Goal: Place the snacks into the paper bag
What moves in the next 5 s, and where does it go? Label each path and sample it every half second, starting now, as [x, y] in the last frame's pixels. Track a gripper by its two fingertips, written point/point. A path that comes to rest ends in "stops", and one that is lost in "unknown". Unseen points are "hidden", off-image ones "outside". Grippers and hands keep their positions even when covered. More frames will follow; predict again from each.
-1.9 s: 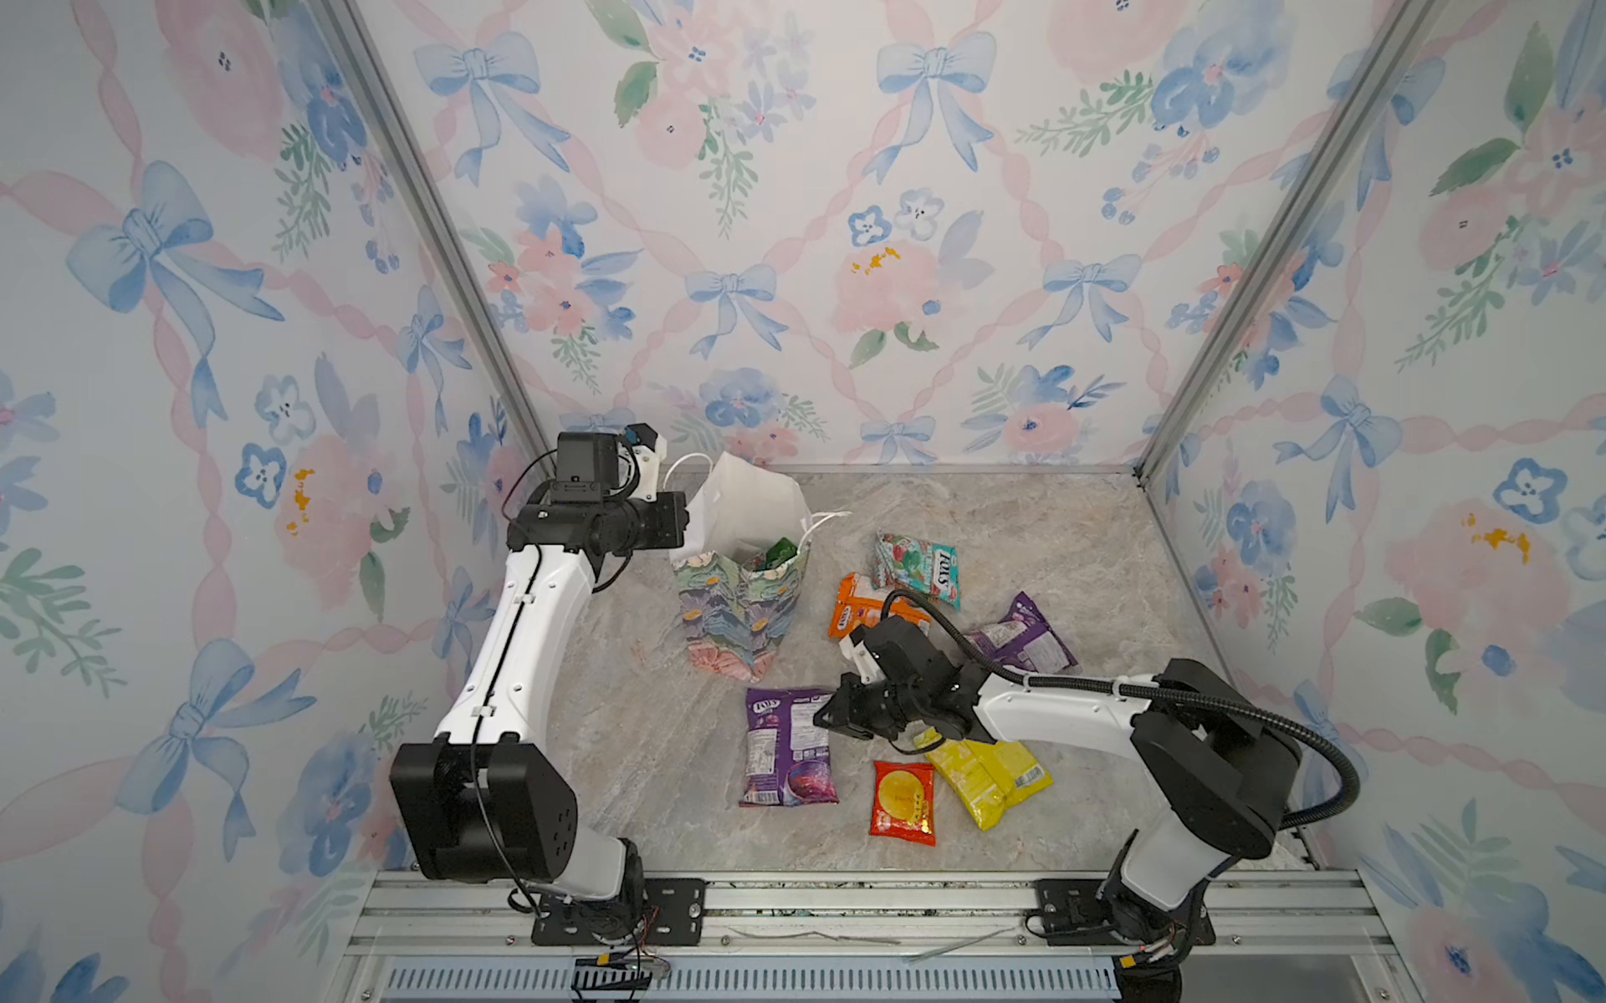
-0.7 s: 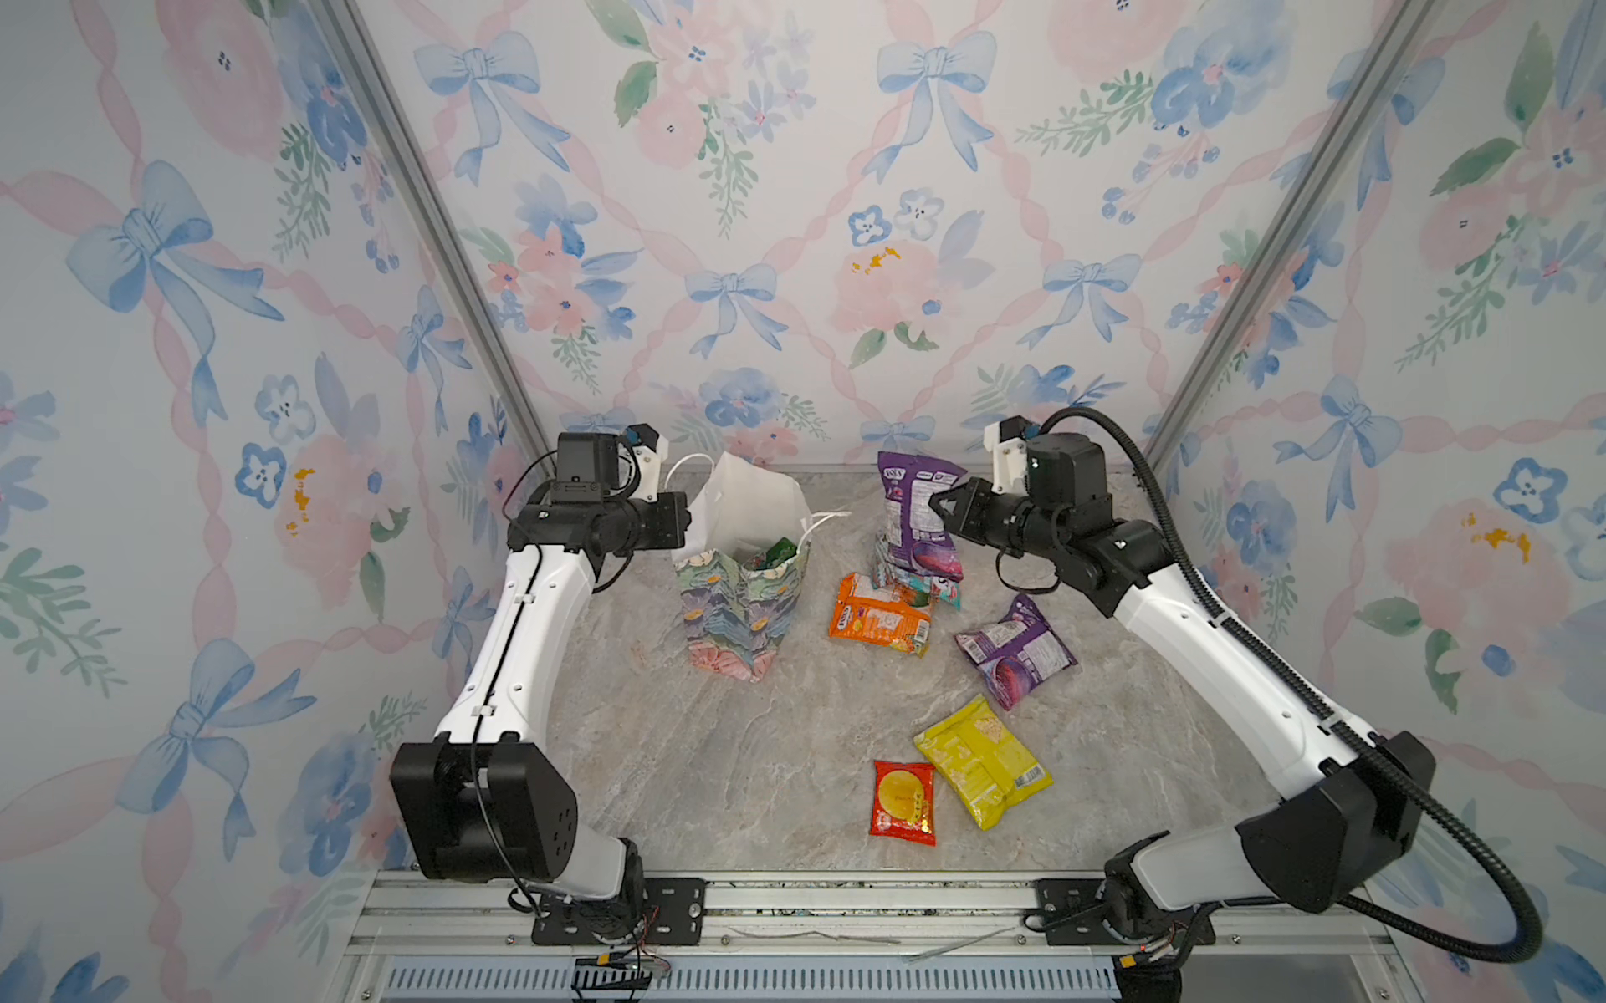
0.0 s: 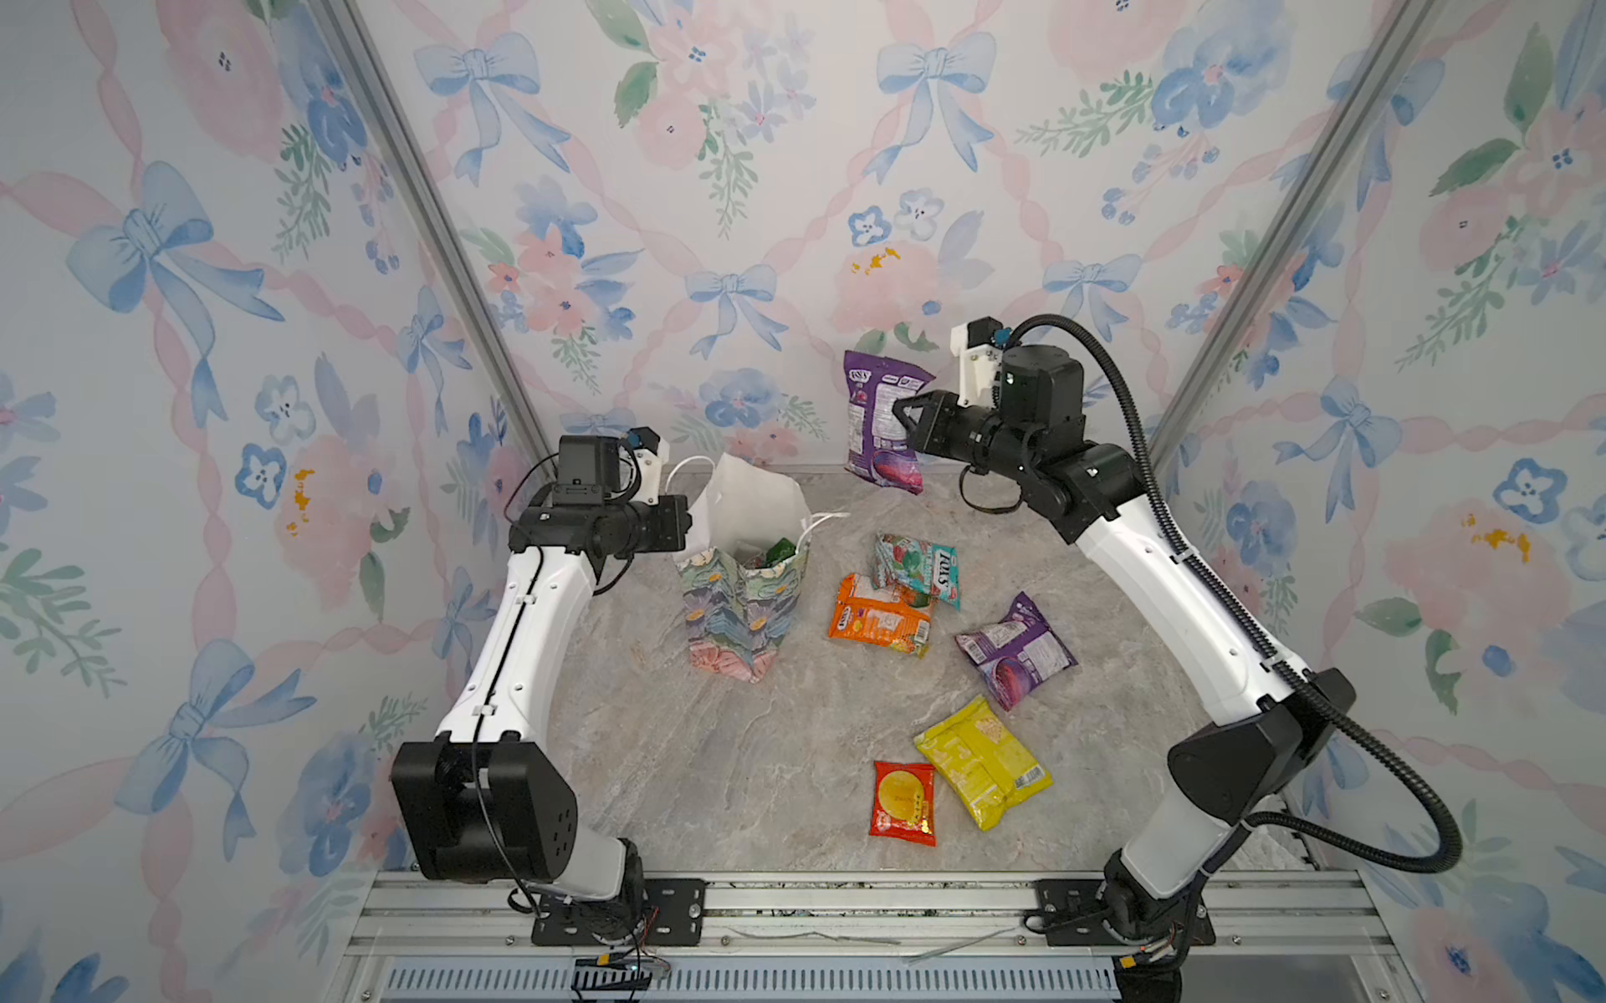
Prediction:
large purple snack pouch: [886, 419] [818, 412] [765, 460] [750, 492] [737, 502] [729, 505] [733, 511] [743, 520] [750, 523] [756, 531] [762, 556]
robot's right gripper: [895, 405]/[896, 406] [819, 383]/[820, 384] [770, 443]/[772, 443] [756, 488]/[757, 488] [734, 487]/[735, 487] [723, 479]/[724, 479] [736, 507]/[738, 507] [750, 514]/[752, 514] [764, 516]/[765, 516] [766, 521]/[767, 521] [748, 507]/[787, 515]

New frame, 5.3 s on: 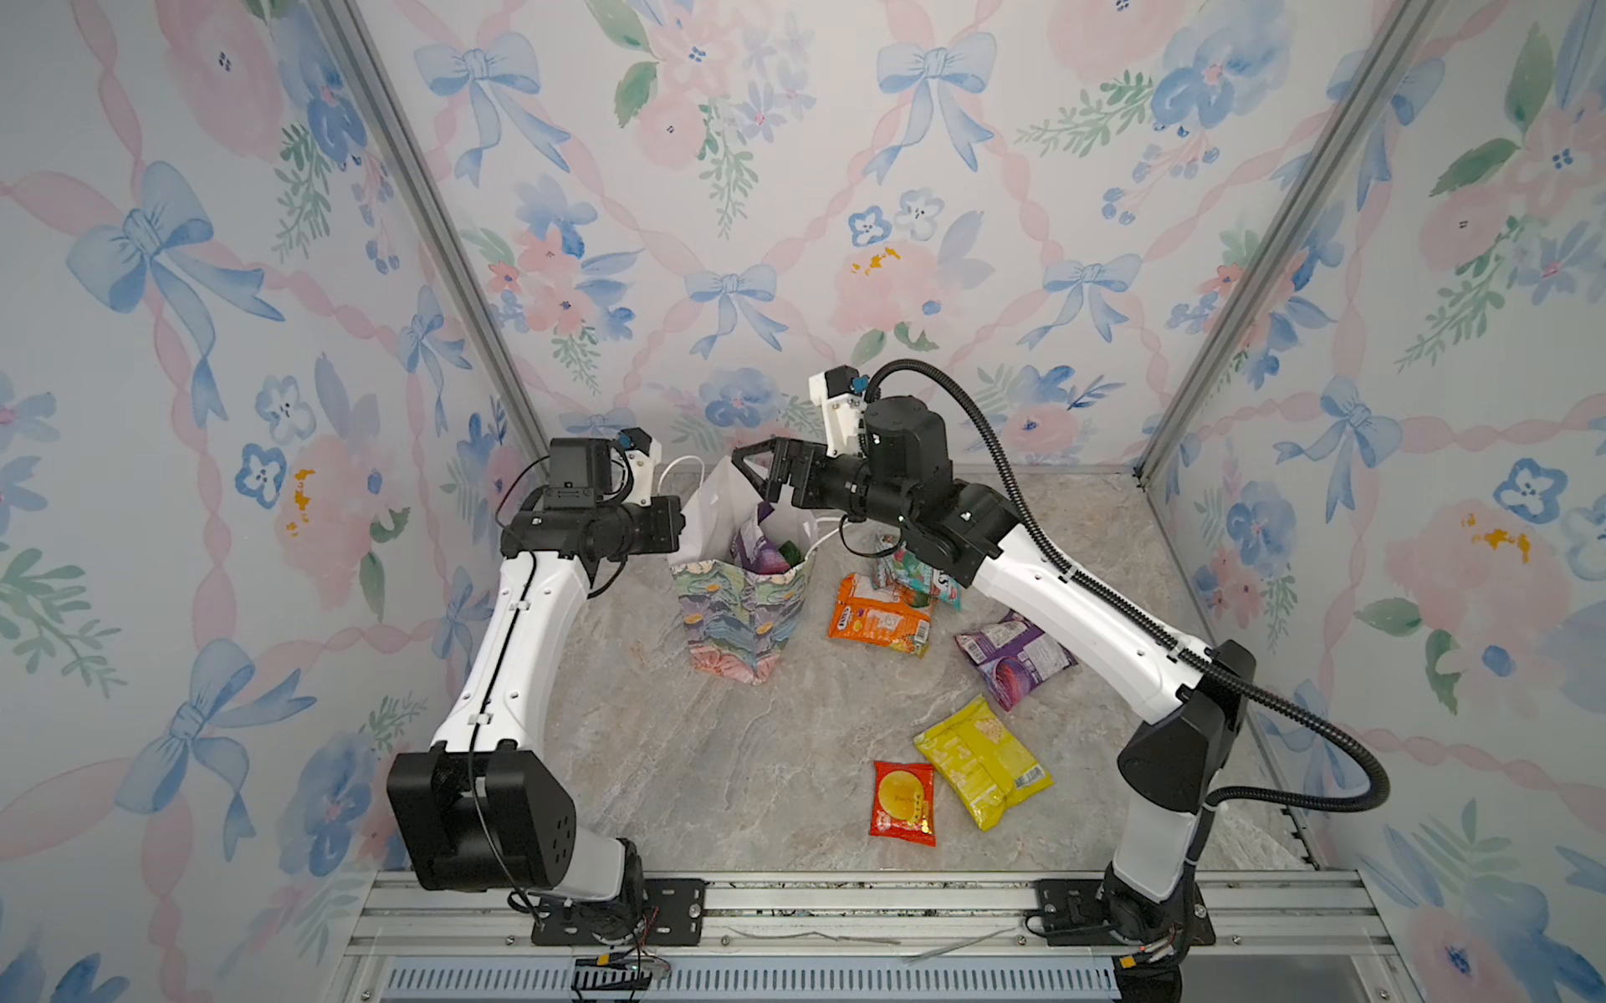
yellow snack pouch: [984, 762] [984, 762] [984, 762] [983, 762] [979, 759] [962, 736] [939, 714] [939, 712] [939, 712] [935, 706] [931, 697]
robot's right gripper: [734, 456]/[783, 461] [786, 439]/[836, 441] [948, 643]/[1009, 648] [991, 753]/[1054, 773] [963, 777]/[1024, 800] [914, 759]/[971, 781] [893, 704]/[949, 722] [962, 700]/[1007, 722] [951, 711]/[990, 731] [953, 710]/[971, 720] [963, 698]/[964, 699]

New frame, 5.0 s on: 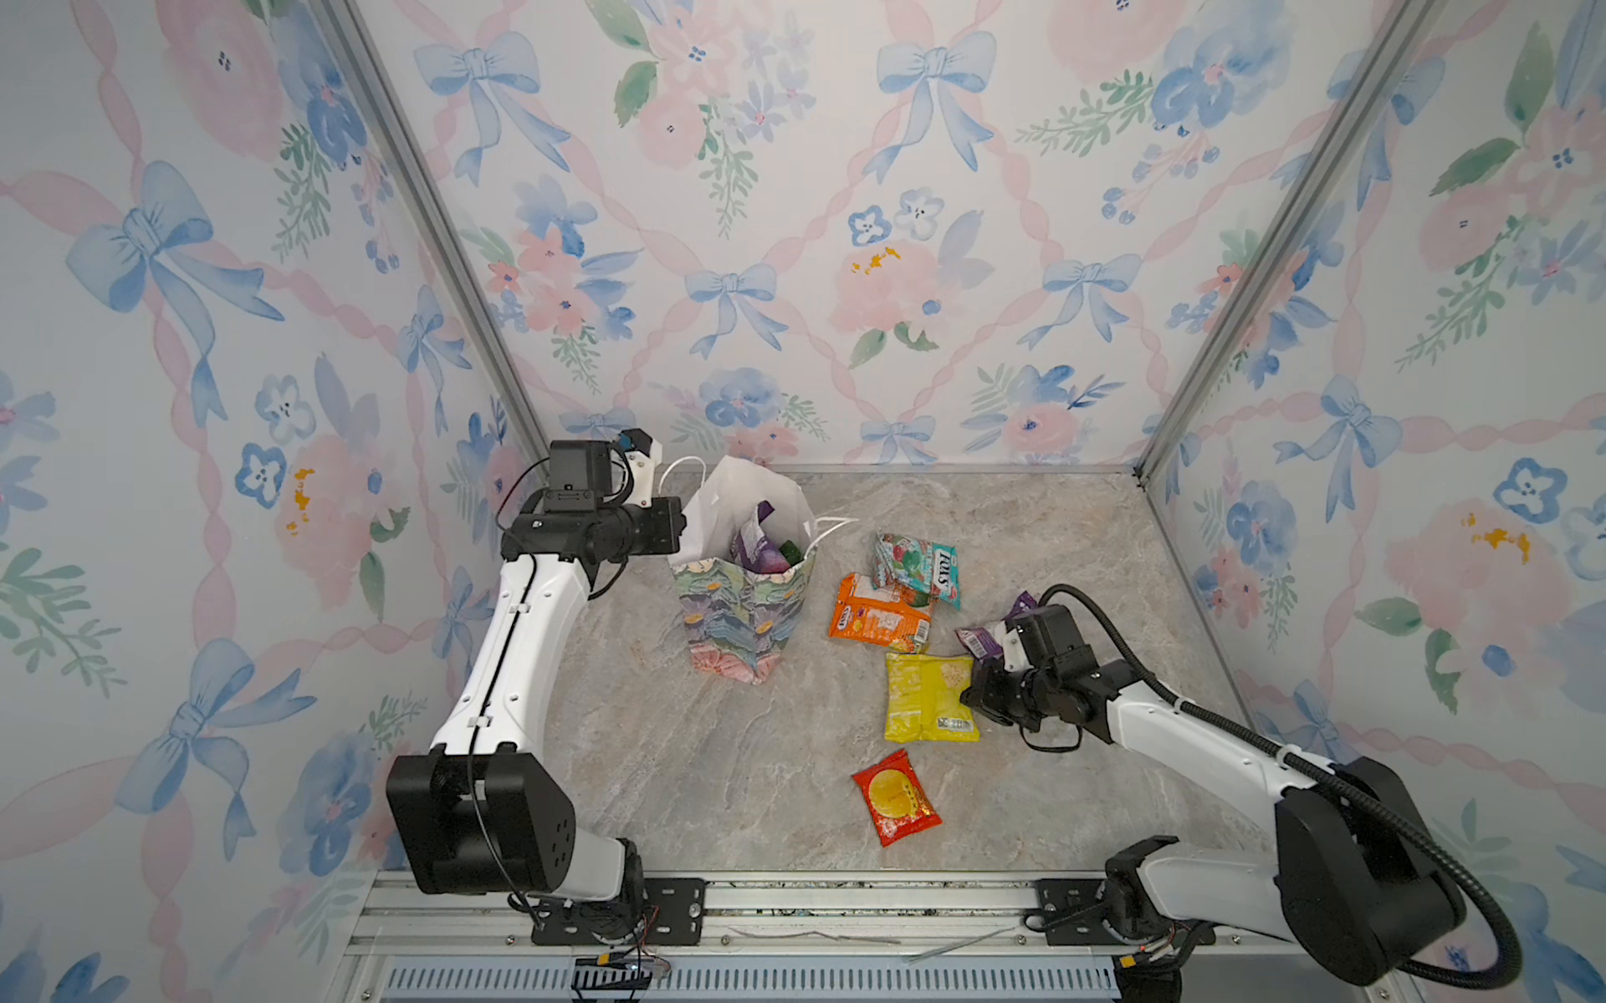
yellow snack pouch: [931, 697] [926, 643] [921, 563] [899, 472] [863, 419] [806, 429] [770, 491] [760, 507] [755, 517] [745, 547] hidden
robot's right gripper: [963, 698]/[964, 699] [956, 645]/[957, 645] [950, 571]/[951, 571] [926, 467]/[927, 467] [890, 419]/[891, 420] [821, 423]/[822, 423] [795, 490]/[796, 490] [787, 509]/[789, 509] [779, 523]/[780, 523] [764, 520]/[788, 525] [761, 488]/[814, 490]

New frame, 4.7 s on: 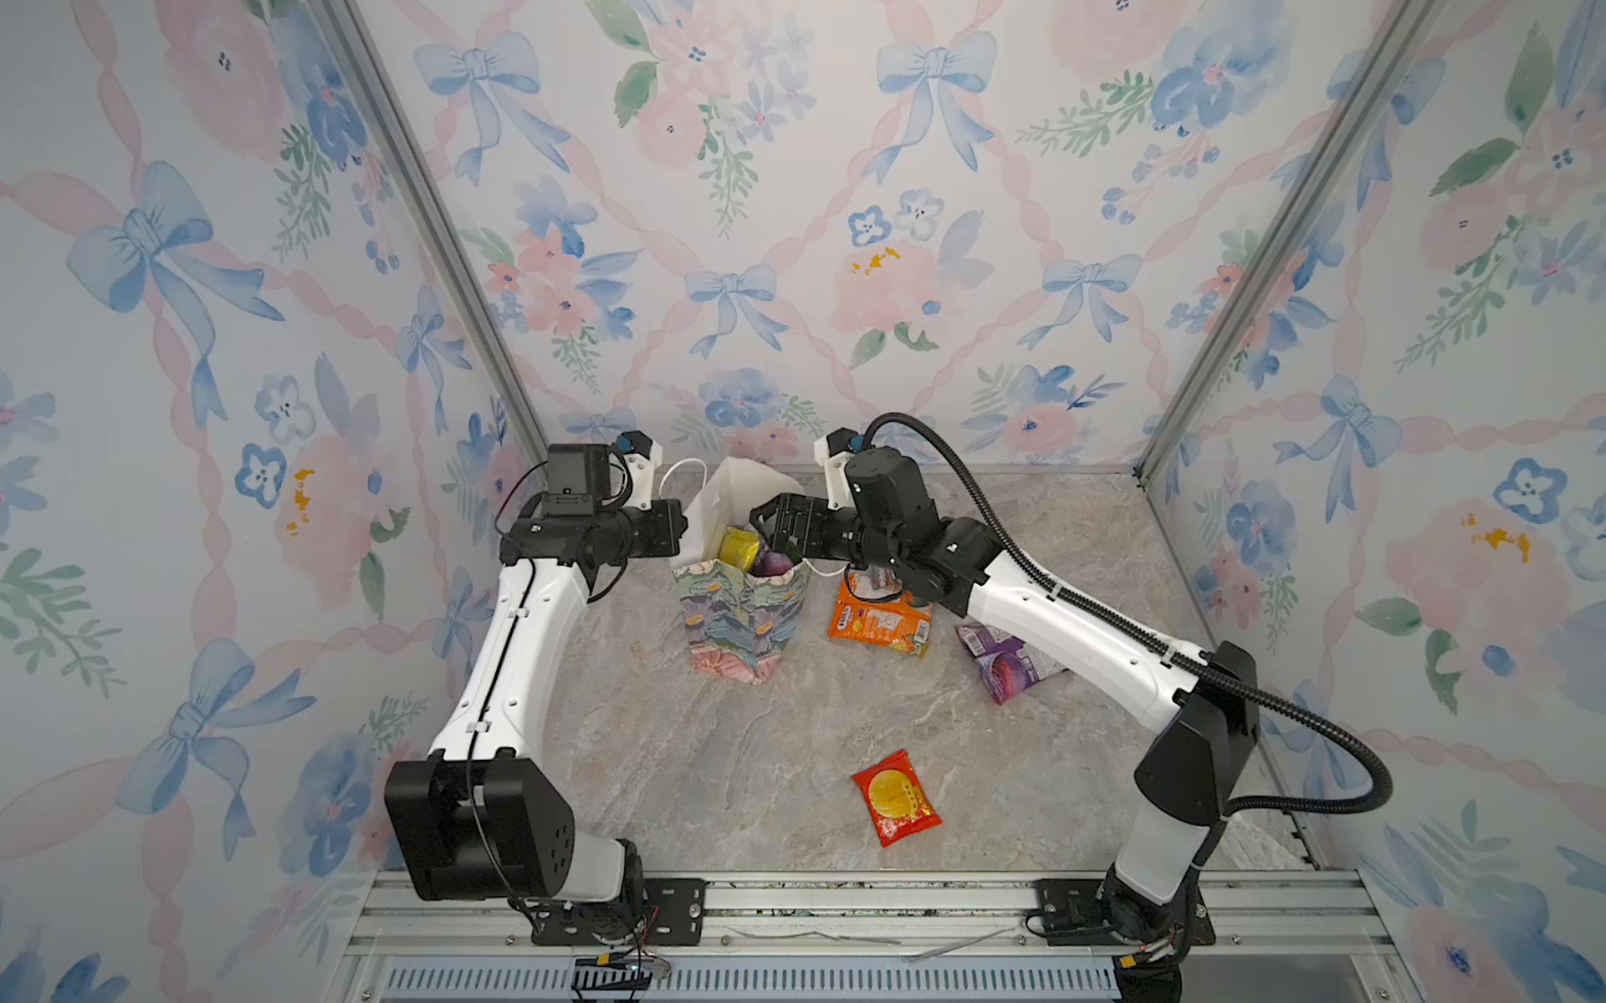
large purple snack pouch: [765, 564] [788, 561] [804, 560] stops
yellow snack pouch: [740, 562] hidden hidden [765, 572] stops
floral paper bag: [743, 574] [769, 583] [788, 588] stops
robot's left gripper: [687, 523]/[687, 523] [686, 524]/[686, 524] [695, 534]/[695, 534] [691, 529]/[691, 529] [693, 529]/[693, 529] [689, 529]/[707, 527] [703, 531]/[720, 529] [724, 528]/[724, 528] stops
robot's right gripper: [752, 514]/[804, 521] [797, 471]/[849, 475] [833, 461]/[880, 470] [748, 470]/[792, 473] [716, 435]/[758, 437] [842, 419]/[891, 422] [996, 550]/[1050, 571] [1019, 649]/[1069, 684] [1032, 663]/[1064, 702] [1023, 663]/[1046, 698] [1025, 655]/[1033, 669]

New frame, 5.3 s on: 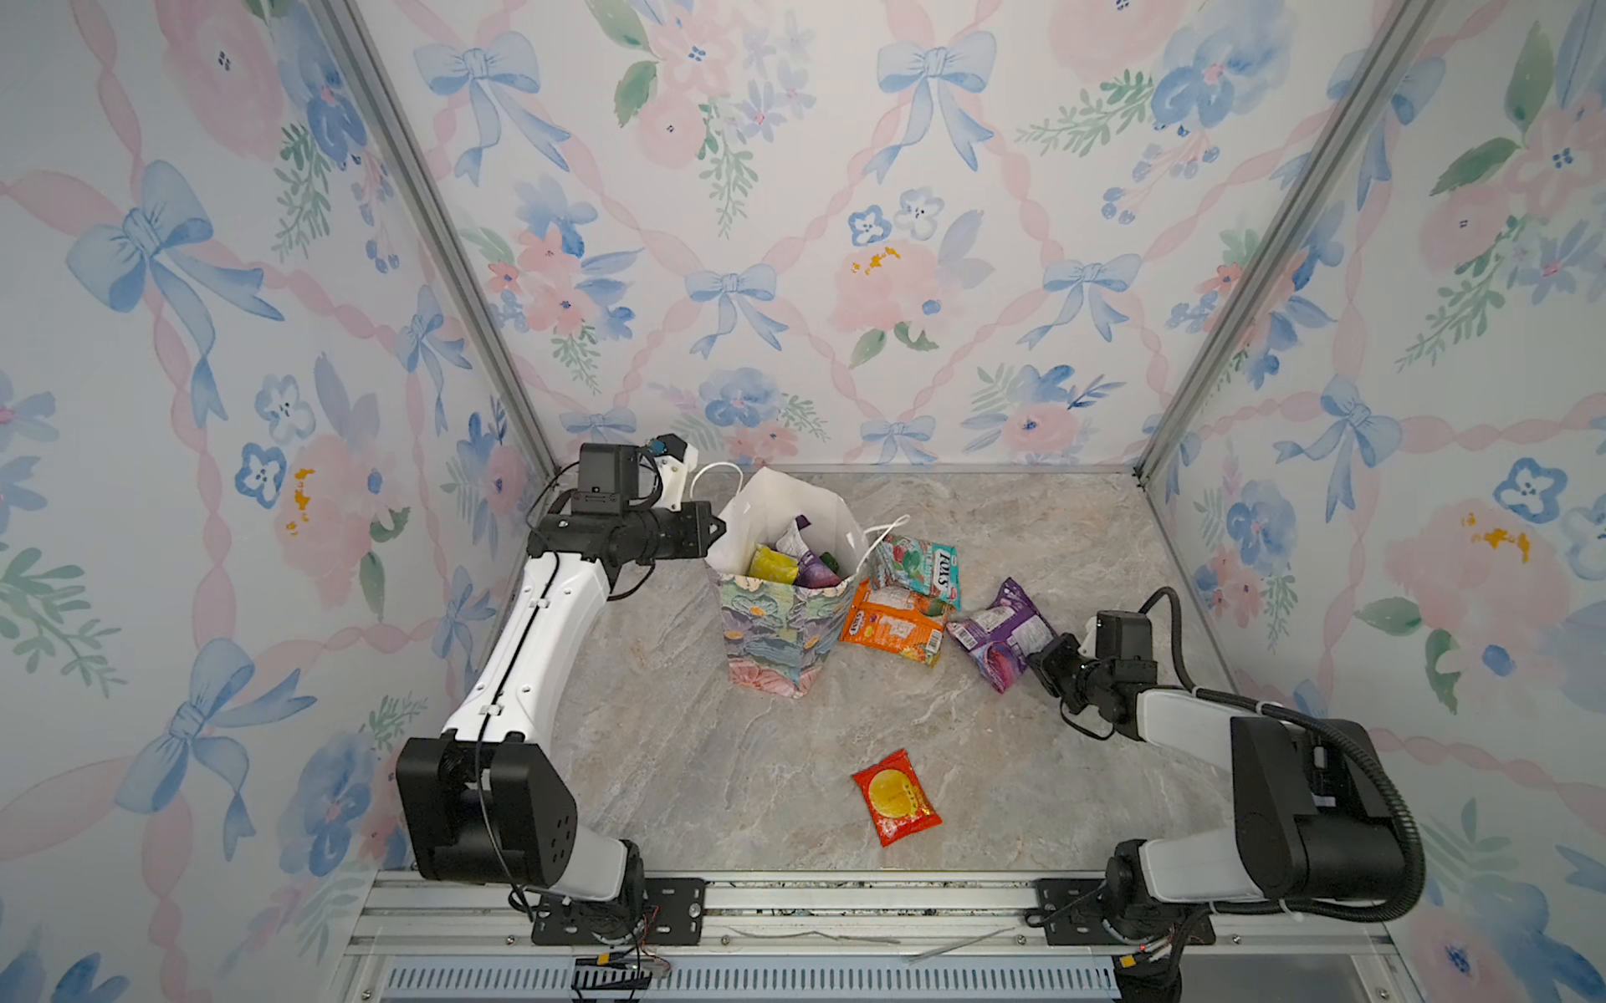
purple snack pouch: [1004, 634] [1009, 627] [1001, 624] [964, 609] [950, 548] [946, 479] [917, 430] [849, 447] [788, 505] [765, 529] [768, 553]
robot's right gripper: [1029, 659]/[1030, 660] [1036, 640]/[1037, 641] [1009, 607]/[1010, 608] [971, 586]/[972, 587] [967, 528]/[968, 528] [962, 461]/[963, 461] [946, 393]/[947, 393] [844, 433]/[845, 433] [779, 489]/[780, 489] [766, 506]/[768, 505] [764, 527]/[765, 527]

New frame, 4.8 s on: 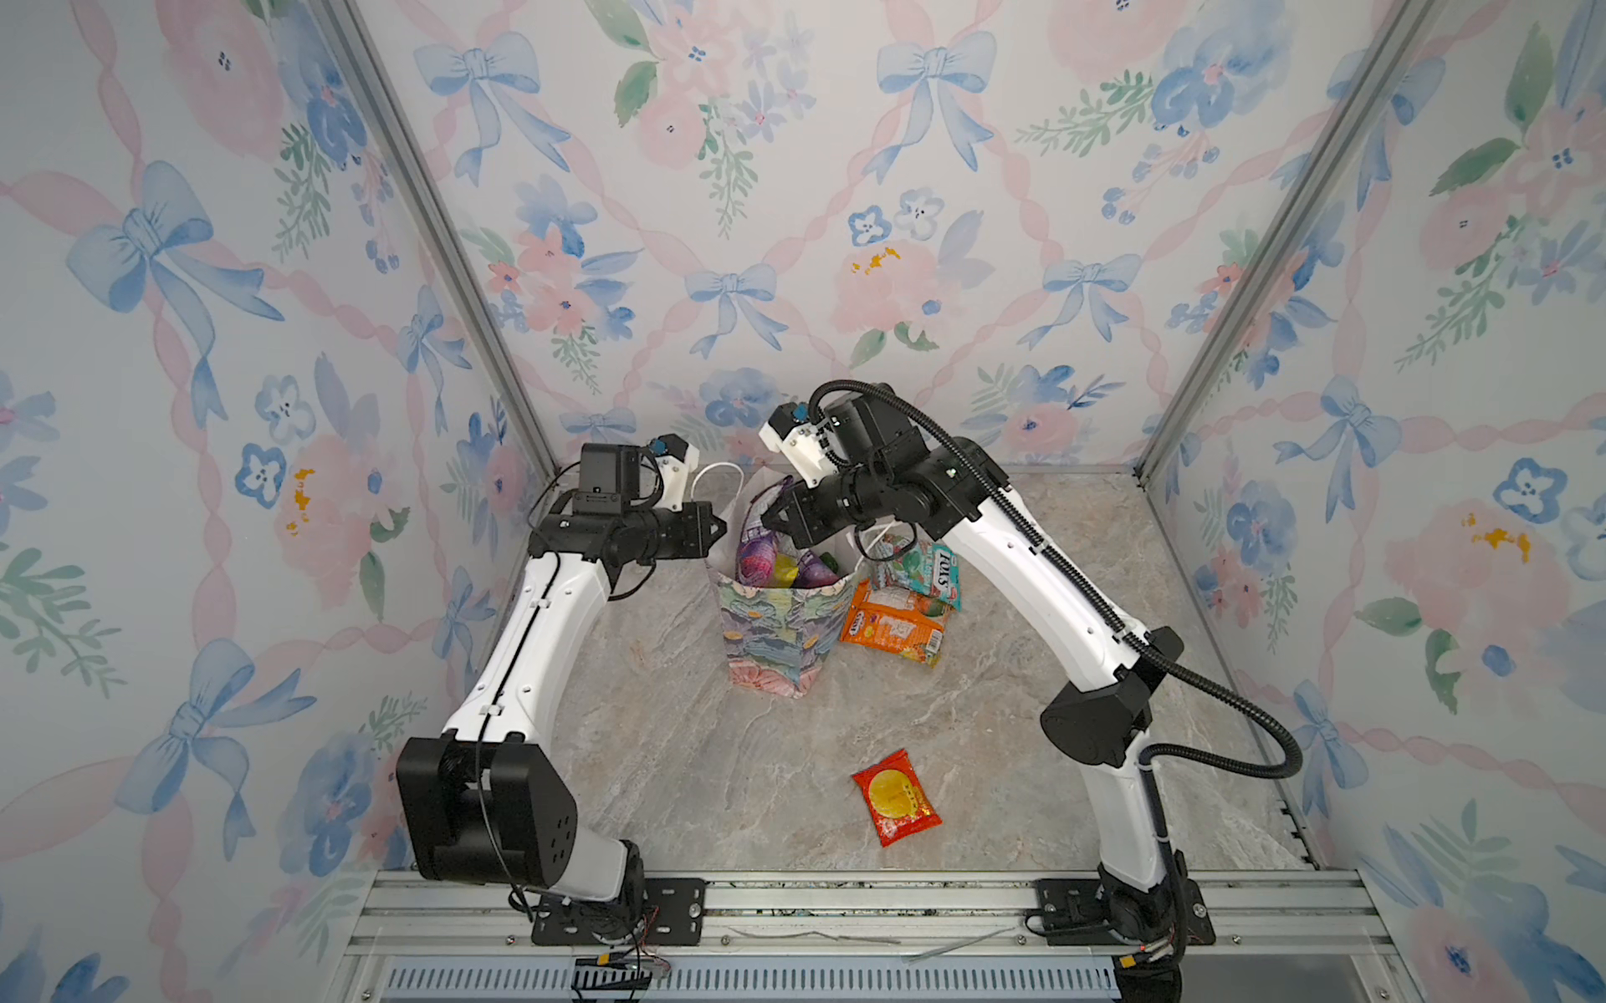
robot's right gripper: [763, 522]/[764, 521] [774, 549]/[801, 537] [844, 511]/[901, 486] [954, 531]/[1009, 539] [934, 620]/[986, 639] [903, 627]/[951, 642] [861, 648]/[910, 659] [904, 623]/[956, 631] [891, 623]/[937, 622] [881, 658]/[927, 658] [890, 649]/[927, 653]

